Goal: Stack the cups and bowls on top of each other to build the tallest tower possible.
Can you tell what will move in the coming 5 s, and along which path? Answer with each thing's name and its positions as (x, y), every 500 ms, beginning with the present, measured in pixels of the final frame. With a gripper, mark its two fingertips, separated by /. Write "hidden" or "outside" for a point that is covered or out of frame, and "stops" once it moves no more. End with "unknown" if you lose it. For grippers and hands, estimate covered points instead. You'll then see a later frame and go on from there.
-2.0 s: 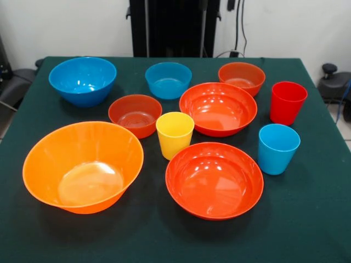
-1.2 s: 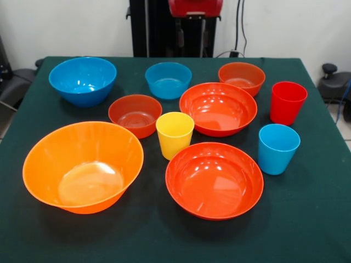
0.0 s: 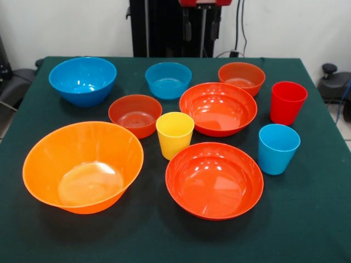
gripper: (213, 39)/(193, 40) (211, 36)/(190, 37) (212, 36)/(191, 36) (213, 37)/(192, 37) (208, 49)/(188, 50) (191, 65)/(172, 66) (187, 69)/(168, 70) (183, 73)/(163, 73) (182, 75)/(162, 76) (185, 76)/(164, 77) (190, 78)/(169, 79)

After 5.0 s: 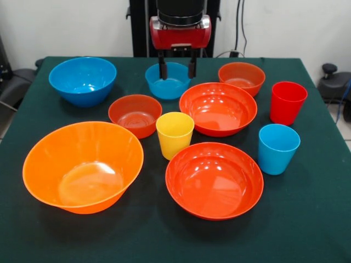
gripper: (190, 78)/(169, 79) (191, 79)/(170, 80) (192, 81)/(171, 82) (190, 89)/(171, 90) (186, 96)/(167, 97) (180, 99)/(161, 100) (170, 98)/(151, 98) (157, 97)/(138, 97) (154, 91)/(136, 91) (149, 75)/(131, 76) (139, 70)/(122, 70)

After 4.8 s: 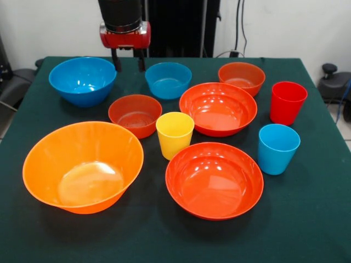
large blue bowl: (83, 81) (83, 81) (86, 82) (89, 81) (92, 81) (90, 78) (88, 80) (86, 81) (89, 80) (94, 74) (96, 71)
gripper: (142, 72)/(125, 72) (134, 71)/(118, 71) (136, 75)/(120, 76) (137, 75)/(121, 76) (138, 76)/(122, 78) (140, 78)/(124, 79) (139, 77)/(123, 79) (133, 76)/(117, 78) (130, 78)/(115, 79) (133, 82)/(120, 83) (133, 81)/(120, 83)

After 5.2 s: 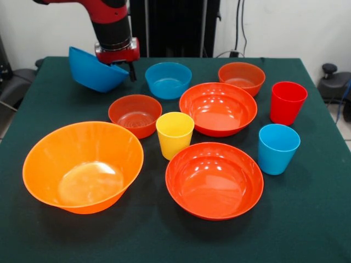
large blue bowl: (96, 71) (96, 71) (84, 81) (76, 81) (77, 81) (82, 82) (95, 81) (100, 77) (102, 73) (111, 72) (129, 75)
gripper: (133, 81)/(120, 83) (133, 81)/(120, 83) (123, 79)/(117, 80) (109, 75)/(109, 75) (111, 76)/(111, 76) (113, 74)/(113, 74) (128, 70)/(128, 70) (134, 66)/(134, 66) (131, 59)/(131, 59) (142, 58)/(142, 58) (164, 63)/(164, 63)

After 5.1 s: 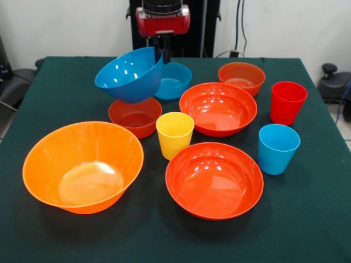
large blue bowl: (131, 76) (131, 79) (130, 79) (129, 79) (126, 78) (121, 76) (120, 77) (121, 78) (123, 81) (123, 88) (125, 92)
small translucent red bowl: (135, 116) (131, 104) (128, 98) (127, 98) (128, 107) (130, 119) (131, 119) (130, 119) (130, 119) (128, 118) (127, 118)
gripper: (165, 64)/(165, 64) (164, 70)/(164, 70) (161, 71)/(161, 71) (161, 71)/(161, 71) (158, 69)/(158, 69) (154, 66)/(154, 66) (153, 66)/(153, 66) (155, 66)/(155, 66) (158, 71)/(158, 71) (158, 78)/(158, 78) (161, 81)/(161, 81)

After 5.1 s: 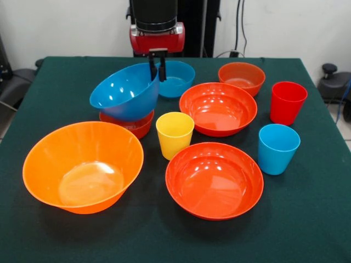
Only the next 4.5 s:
large blue bowl: (126, 92) (125, 94) (125, 101) stops
gripper: (161, 81)/(161, 81) (160, 82)/(160, 82) (168, 83)/(148, 84) (167, 83)/(147, 84) (167, 83)/(147, 84) (166, 79)/(146, 80) (169, 70)/(148, 71) (172, 73)/(151, 74) (174, 75)/(152, 77) (175, 75)/(154, 77)

